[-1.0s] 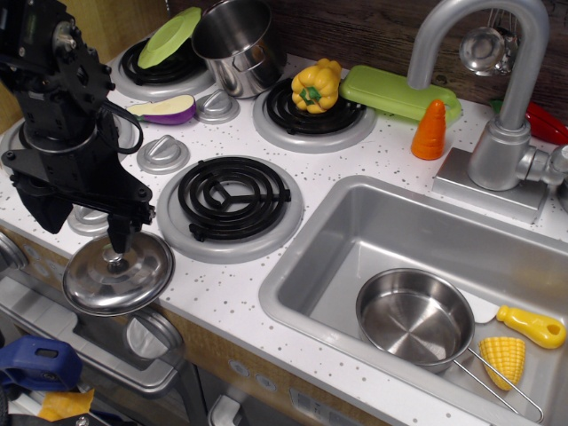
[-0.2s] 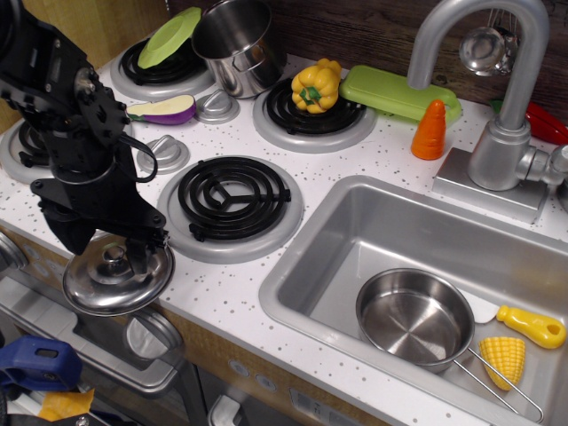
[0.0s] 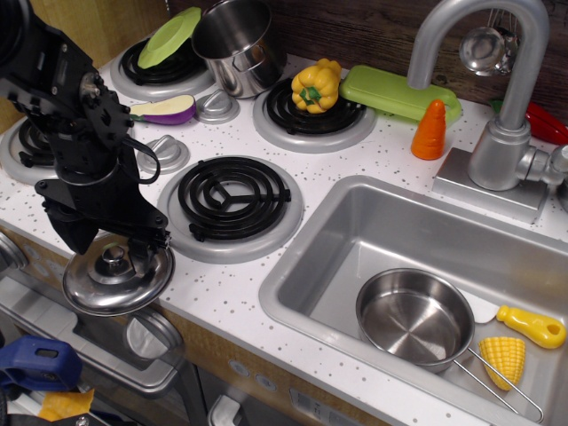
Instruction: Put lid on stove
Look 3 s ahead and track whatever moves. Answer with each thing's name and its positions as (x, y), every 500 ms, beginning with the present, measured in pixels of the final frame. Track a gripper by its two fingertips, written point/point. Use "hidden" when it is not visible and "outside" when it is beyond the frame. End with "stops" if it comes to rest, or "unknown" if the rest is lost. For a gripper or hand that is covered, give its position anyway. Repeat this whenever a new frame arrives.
round steel lid: (118, 273) (117, 274) (115, 274) (110, 278) (113, 257) (133, 216) (176, 188)
black robot gripper: (81, 254)/(143, 274) (87, 257)/(135, 271) (103, 259)/(123, 264) (99, 261)/(119, 267) (106, 234)/(125, 241) (126, 195)/(146, 203) (168, 167)/(188, 174)

